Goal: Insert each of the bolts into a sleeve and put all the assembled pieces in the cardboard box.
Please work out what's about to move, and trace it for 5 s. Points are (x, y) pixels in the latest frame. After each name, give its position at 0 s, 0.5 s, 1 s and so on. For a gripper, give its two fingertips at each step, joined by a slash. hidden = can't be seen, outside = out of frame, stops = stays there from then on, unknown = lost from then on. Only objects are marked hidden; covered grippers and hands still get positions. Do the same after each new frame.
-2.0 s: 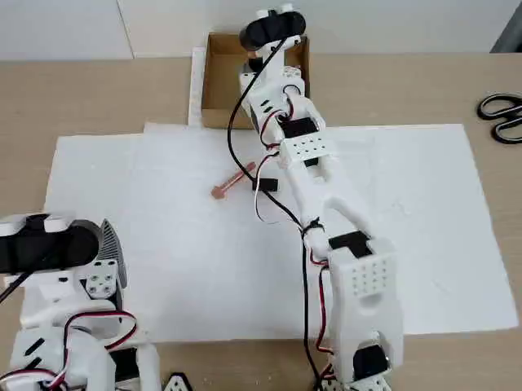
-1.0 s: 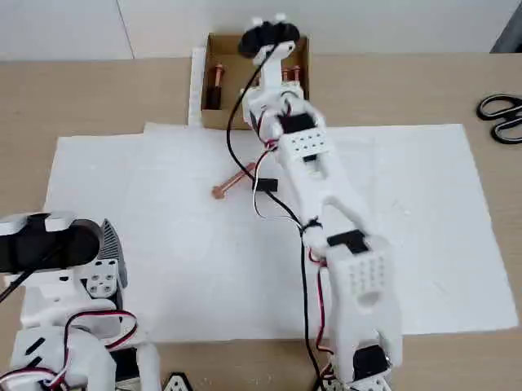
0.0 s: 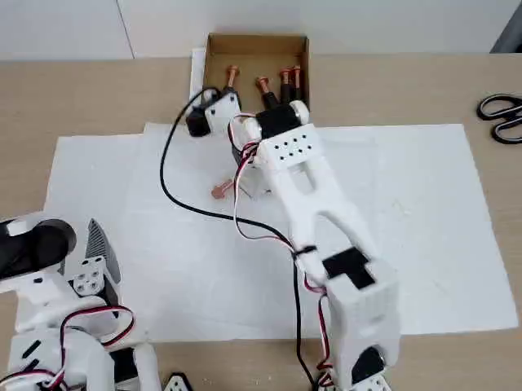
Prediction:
black sleeve: hidden hidden hidden hidden hidden hidden (302, 184) (302, 189) (303, 194) (323, 179) (352, 156)
assembled copper bolt with black sleeve: (229, 87) (241, 89) (251, 91) stops
left gripper: (51, 230)/(91, 218) (51, 230)/(92, 219) (51, 230)/(93, 219) (52, 230)/(93, 219) (52, 230)/(93, 219) (53, 230)/(94, 220) (53, 230)/(95, 220) (53, 230)/(95, 220) (53, 230)/(95, 220) (57, 216)/(99, 207) (63, 192)/(105, 185)
right gripper: (258, 191)/(272, 168) (259, 201)/(272, 176) (260, 197)/(271, 177) (265, 192)/(275, 177) (276, 188)/(289, 178) (287, 183)/(302, 179) (294, 183)/(311, 181) (294, 188)/(311, 185) (294, 193)/(312, 190) (315, 177)/(332, 177) (344, 152)/(361, 155)

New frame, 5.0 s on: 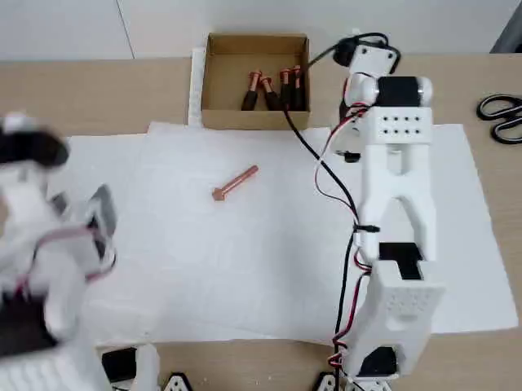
copper bolt: (235, 183) (235, 183) (235, 183) (235, 183) (236, 182) (240, 182) (239, 184) (227, 197) stops
black sleeve: (352, 156) (364, 162) (373, 167) (372, 167) (372, 167) (372, 167) (372, 169) (369, 175) stops
left gripper: (63, 192)/(105, 185) (149, 181)/(180, 191) (220, 173)/(239, 197) (225, 178)/(240, 199) (227, 180)/(237, 193) (231, 180)/(237, 190) (225, 180)/(226, 190) (215, 190)/(214, 200) (216, 185)/(213, 198) (209, 152)/(210, 167) (181, 136)/(201, 133)
right gripper: (344, 152)/(361, 155) (356, 157)/(373, 161) (364, 162)/(382, 166) (364, 162)/(381, 166) (364, 162)/(381, 166) (364, 162)/(381, 166) (363, 164)/(381, 168) (361, 170)/(378, 174) stops

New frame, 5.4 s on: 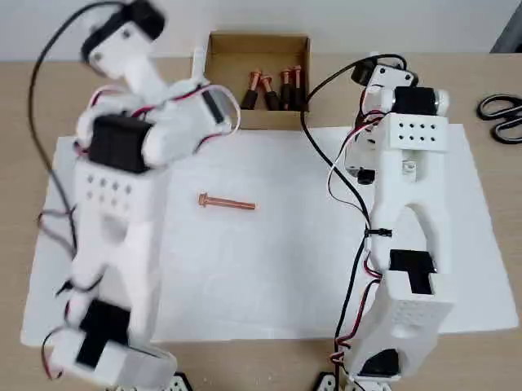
copper bolt: (227, 201) (227, 201) (227, 201) (227, 202) (227, 203) (227, 203) (227, 202) (227, 200) (225, 205) (212, 207) (182, 206)
left gripper: (159, 123)/(194, 105) (187, 174)/(216, 152) (205, 209)/(230, 185) (207, 213)/(230, 193) (209, 212)/(228, 193) (212, 210)/(228, 194) (213, 209)/(227, 193) (214, 206)/(226, 192) (214, 206)/(225, 195) (203, 203)/(215, 197) (176, 198)/(188, 197)

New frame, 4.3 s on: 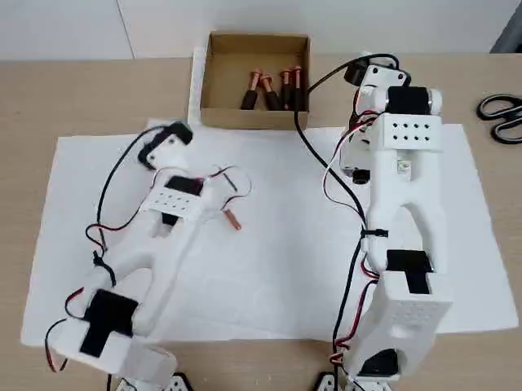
copper bolt: (223, 208) (194, 207) (172, 210) (178, 228) (179, 229) (179, 229) (182, 229) (183, 214) (158, 210) (140, 215) (146, 220)
black sleeve: (361, 175) (361, 175) (360, 175) (352, 175) (351, 175) (351, 175) (351, 175) (355, 167) (374, 158) (388, 193) (345, 186)
left gripper: (214, 205)/(225, 197) (187, 200)/(199, 197) (167, 199)/(179, 200) (175, 214)/(188, 218) (175, 215)/(189, 219) (175, 215)/(189, 219) (179, 215)/(193, 219) (179, 200)/(192, 204) (153, 197)/(167, 199) (135, 200)/(149, 202) (139, 202)/(154, 202)
right gripper: (353, 170)/(370, 174) (353, 170)/(370, 174) (352, 170)/(369, 174) (344, 170)/(361, 174) (343, 170)/(360, 174) (343, 170)/(360, 174) (343, 170)/(360, 174) (346, 162)/(364, 166) (363, 160)/(384, 159) (373, 198)/(399, 192) (332, 190)/(356, 182)

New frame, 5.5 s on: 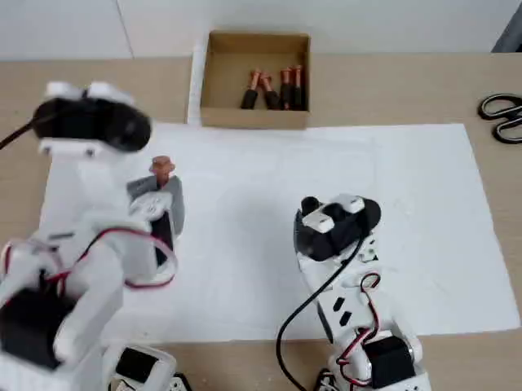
copper bolt: (163, 180) (204, 163) (250, 166) (253, 165) (255, 170) (263, 184) (263, 204) (265, 215) (269, 220) (270, 224) (272, 218)
black sleeve: (311, 209) (282, 218) (272, 223) (268, 228) (269, 227) (269, 227) hidden hidden (270, 228) (270, 230) (273, 222)
left gripper: (156, 175)/(174, 177) (198, 158)/(214, 159) (243, 160)/(260, 160) (246, 159)/(263, 160) (249, 164)/(266, 164) (256, 177)/(273, 178) (257, 198)/(274, 200) (258, 208)/(275, 210) (246, 209)/(276, 217) (210, 188)/(248, 196) (167, 171)/(210, 175)
right gripper: (299, 212)/(321, 204) (270, 220)/(292, 213) (260, 226)/(283, 217) (256, 231)/(278, 222) (257, 231)/(279, 221) (258, 231)/(279, 222) (257, 231)/(278, 222) (256, 231)/(277, 221) (259, 230)/(280, 221) (259, 229)/(281, 221) (261, 220)/(284, 212)

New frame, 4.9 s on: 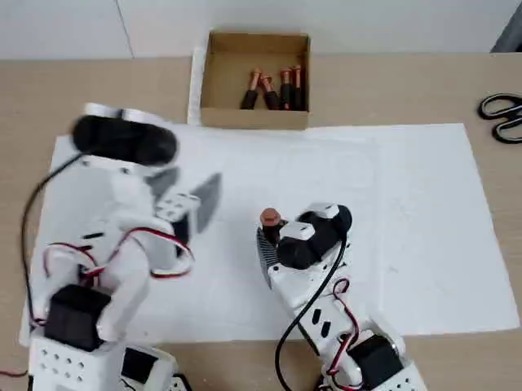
copper bolt: (270, 227) (278, 181) (286, 134) (271, 111) (250, 95) (229, 78) (233, 83) (241, 91) stops
black sleeve: (271, 231) (280, 185) (289, 140) (274, 118) (253, 103) (232, 88) (234, 92) (240, 99) stops
left gripper: (177, 167)/(220, 173) (128, 189)/(167, 186) (79, 211)/(114, 199) (69, 216)/(104, 202) (69, 216)/(104, 202) (69, 217)/(104, 203) (75, 215)/(111, 202) (80, 215)/(120, 201) (77, 221)/(121, 207) (69, 236)/(115, 222) (68, 243)/(114, 229)
right gripper: (259, 229)/(282, 221) (268, 185)/(290, 178) (277, 142)/(298, 135) (263, 120)/(283, 114) (242, 105)/(262, 99) (222, 89)/(241, 84) (236, 68)/(262, 62) (268, 41)/(306, 37) (331, 21)/(388, 26) (362, 105)/(418, 109) (365, 161)/(416, 163)

